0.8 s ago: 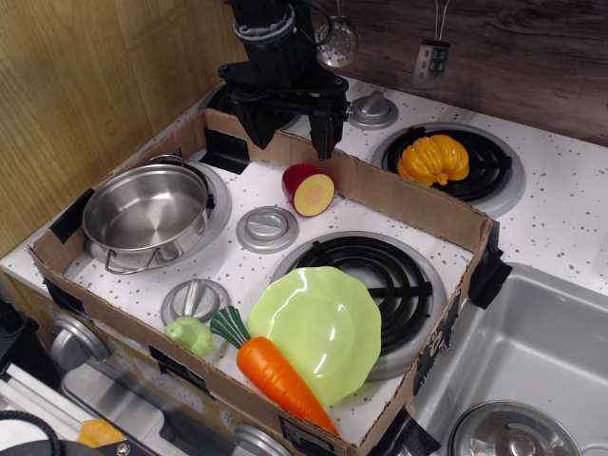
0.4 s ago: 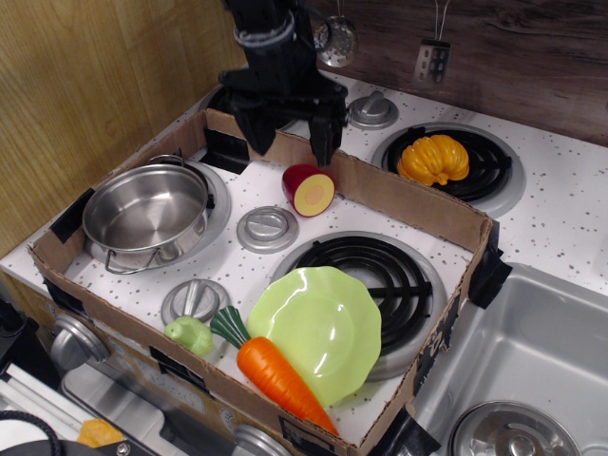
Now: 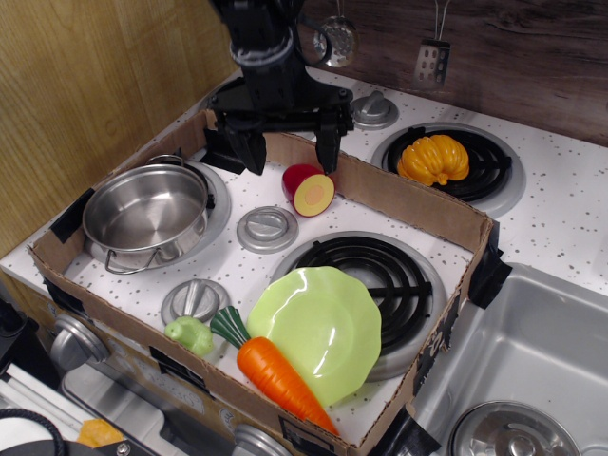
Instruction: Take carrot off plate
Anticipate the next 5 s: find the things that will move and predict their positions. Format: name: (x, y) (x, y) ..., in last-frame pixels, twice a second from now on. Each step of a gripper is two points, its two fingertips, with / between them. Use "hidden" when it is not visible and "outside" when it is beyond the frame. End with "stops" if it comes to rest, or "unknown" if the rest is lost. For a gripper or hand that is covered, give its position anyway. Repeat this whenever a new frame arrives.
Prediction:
orange toy carrot: (275, 372) (275, 372) (275, 372) (275, 372) (278, 373) (285, 368) (297, 354) (317, 320) (351, 219) (352, 181) (348, 188)
light green plate: (315, 334) (315, 334) (315, 334) (315, 334) (315, 334) (315, 336) (309, 343) (304, 352) stops
black robot gripper: (257, 174)/(329, 173) (254, 221)/(332, 199) (248, 293)/(328, 250) (253, 344)/(329, 294) (244, 371)/(315, 321) (251, 375)/(314, 323) (261, 358)/(314, 313) (276, 320)/(320, 284) (314, 228)/(346, 195) (321, 194)/(338, 166) (325, 201)/(336, 174)

